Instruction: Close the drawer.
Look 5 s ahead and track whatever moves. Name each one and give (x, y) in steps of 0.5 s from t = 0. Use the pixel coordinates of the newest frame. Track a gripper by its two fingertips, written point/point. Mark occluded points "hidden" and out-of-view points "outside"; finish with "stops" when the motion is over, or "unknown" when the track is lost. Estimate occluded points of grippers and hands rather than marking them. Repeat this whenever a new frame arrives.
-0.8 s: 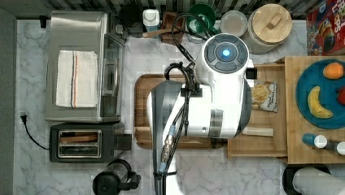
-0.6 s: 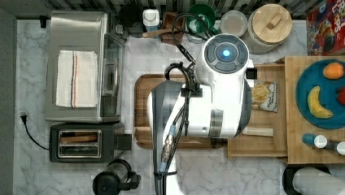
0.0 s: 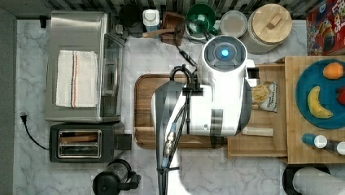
wooden drawer with black handle: (256, 110) (256, 110) (256, 110) (256, 110) (256, 110) (256, 110) (256, 110) (261, 110) (270, 110) (282, 110) (297, 110)
bag of potato chips: (254, 95) (254, 95) (254, 95) (254, 95) (254, 95) (254, 95) (254, 95) (259, 95) (268, 95) hidden hidden
cream-colored wrapped bar: (258, 131) (258, 131) (258, 131) (258, 131) (258, 131) (258, 131) (258, 131) (263, 131) (271, 131) hidden hidden
gripper: (216, 98)/(206, 90) (218, 101)/(193, 92) (207, 94)/(189, 91) (188, 89)/(183, 89) (181, 96)/(177, 96) (191, 106)/(186, 106) (196, 109)/(192, 110) (213, 108)/(209, 109) (225, 109)/(221, 110) (237, 104)/(232, 105) (256, 101)/(253, 102)

